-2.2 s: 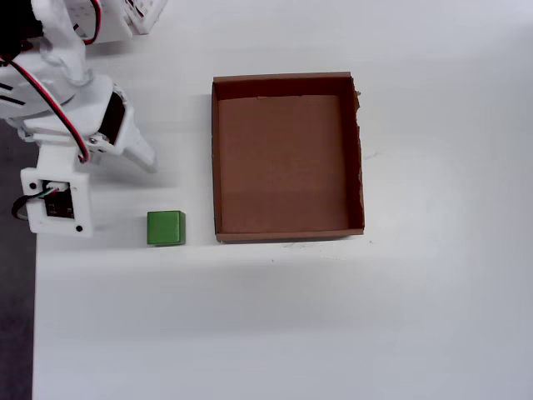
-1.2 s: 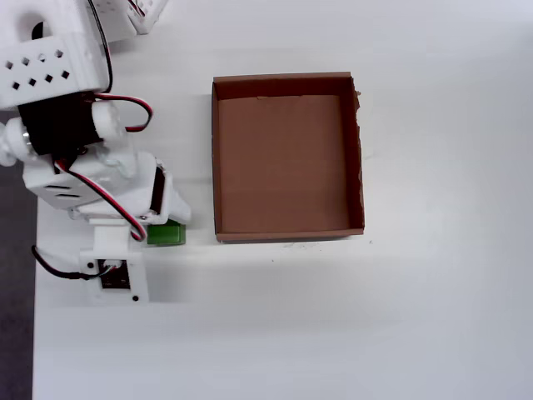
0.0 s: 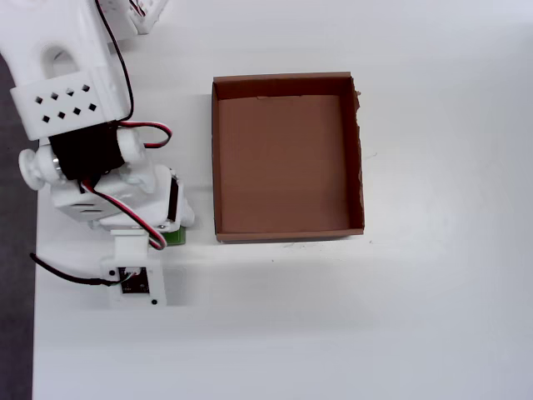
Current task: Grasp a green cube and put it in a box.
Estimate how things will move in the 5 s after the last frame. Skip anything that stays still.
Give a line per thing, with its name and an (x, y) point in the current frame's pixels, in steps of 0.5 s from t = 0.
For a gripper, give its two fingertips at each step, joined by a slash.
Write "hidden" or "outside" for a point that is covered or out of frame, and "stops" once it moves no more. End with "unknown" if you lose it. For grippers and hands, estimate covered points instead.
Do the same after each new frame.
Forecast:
green cube: (167, 228) (178, 212) (189, 196) (201, 179) (253, 151) (276, 153) (281, 157) (282, 156) hidden hidden (282, 156)
white robot gripper: (189, 224)/(149, 228) (200, 205)/(160, 212) (211, 186)/(171, 197) (222, 168)/(182, 181) (273, 142)/(235, 158) (294, 144)/(257, 160) (301, 149)/(261, 166) (302, 145)/(255, 163) (274, 138)/(227, 151) (211, 131)/(168, 132) (147, 125)/(109, 113)

